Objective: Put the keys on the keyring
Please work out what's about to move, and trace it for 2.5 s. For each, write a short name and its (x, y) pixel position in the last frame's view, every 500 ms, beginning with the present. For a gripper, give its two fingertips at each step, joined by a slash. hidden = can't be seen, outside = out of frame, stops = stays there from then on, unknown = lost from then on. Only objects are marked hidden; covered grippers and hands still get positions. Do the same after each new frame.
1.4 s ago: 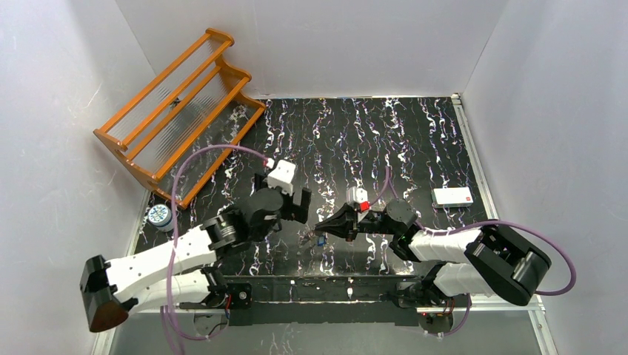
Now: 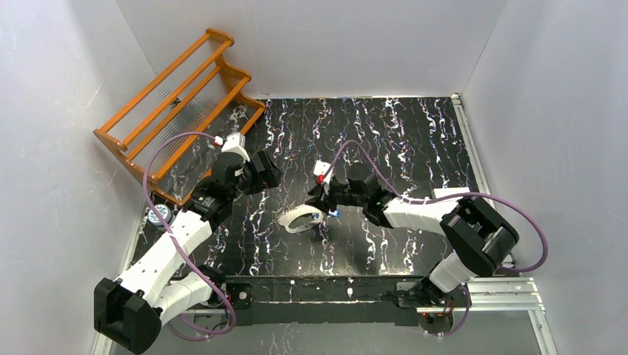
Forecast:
robot's left gripper: (254, 178)/(281, 171) (252, 185)/(278, 179) (222, 189)/(251, 184) (215, 195)/(243, 192) (217, 186)/(245, 186) (213, 184)/(240, 180)
robot's right gripper: (305, 201)/(308, 193) (319, 183)/(333, 164) (361, 178)/(382, 169) (388, 188)/(413, 184) (398, 182)/(424, 179) (400, 178)/(425, 176)

